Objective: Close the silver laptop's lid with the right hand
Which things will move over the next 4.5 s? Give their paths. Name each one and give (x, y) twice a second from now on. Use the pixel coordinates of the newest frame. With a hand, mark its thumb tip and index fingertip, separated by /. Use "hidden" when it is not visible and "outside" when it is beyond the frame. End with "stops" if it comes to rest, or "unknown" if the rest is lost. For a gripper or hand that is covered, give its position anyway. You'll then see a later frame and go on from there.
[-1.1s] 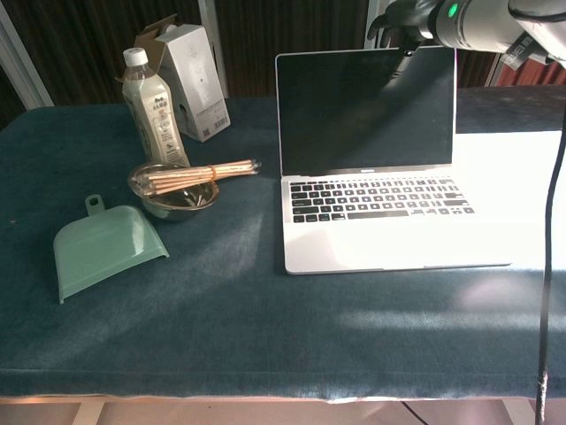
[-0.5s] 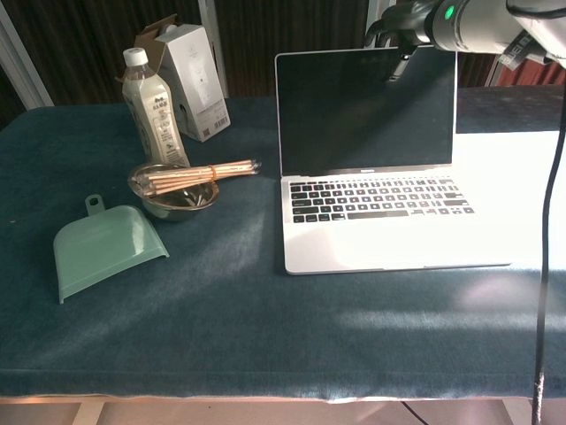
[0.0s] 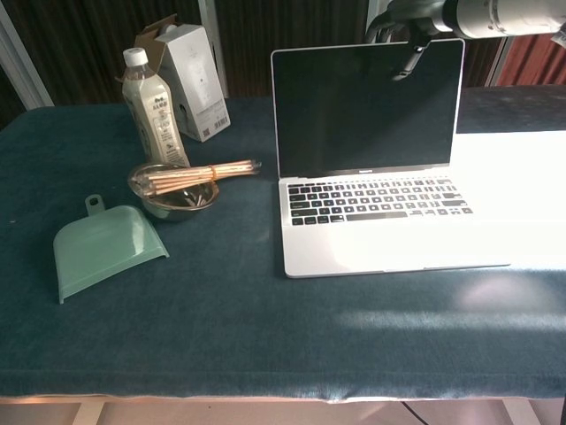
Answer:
silver laptop: (377, 165) (387, 162) (401, 167) (405, 181) (406, 206) (408, 222) (409, 227) stops
black and grey robot hand: (394, 79)/(366, 43) (419, 77)/(386, 41) (441, 91)/(404, 52) (452, 123)/(403, 81) (481, 171)/(419, 127) (497, 215)/(431, 171) (501, 255)/(435, 208) (497, 273)/(435, 223) (529, 238)/(463, 176) outside

